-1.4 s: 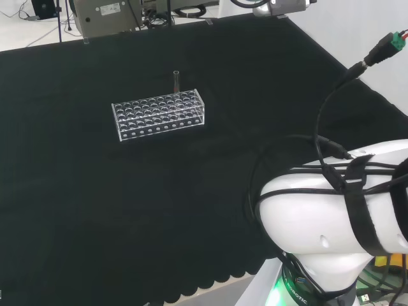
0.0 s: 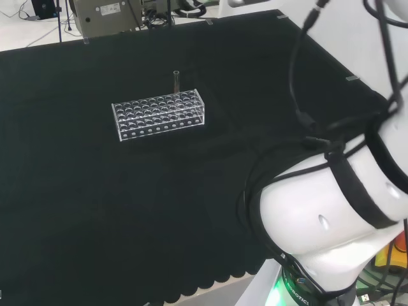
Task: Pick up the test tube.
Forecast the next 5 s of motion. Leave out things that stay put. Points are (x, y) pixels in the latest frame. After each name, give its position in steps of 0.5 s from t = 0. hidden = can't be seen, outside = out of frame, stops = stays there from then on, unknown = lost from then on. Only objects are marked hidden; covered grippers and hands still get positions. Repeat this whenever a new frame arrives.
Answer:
robot's hand: outside outside (169, 14) (172, 32) (174, 41) (172, 63) (171, 70) (174, 77) (173, 82) (168, 81) (165, 79)

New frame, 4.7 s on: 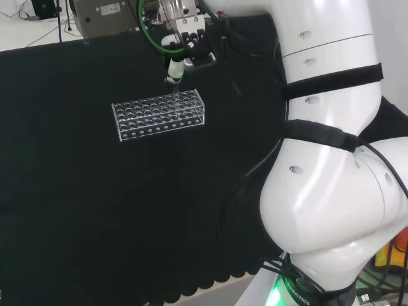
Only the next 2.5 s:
clear glass test tube: (177, 91) (176, 91) (176, 89) (175, 82) (177, 70) (178, 61)
robot's hand: (168, 79) (170, 75) (170, 69) (170, 63) (171, 51) (172, 35)

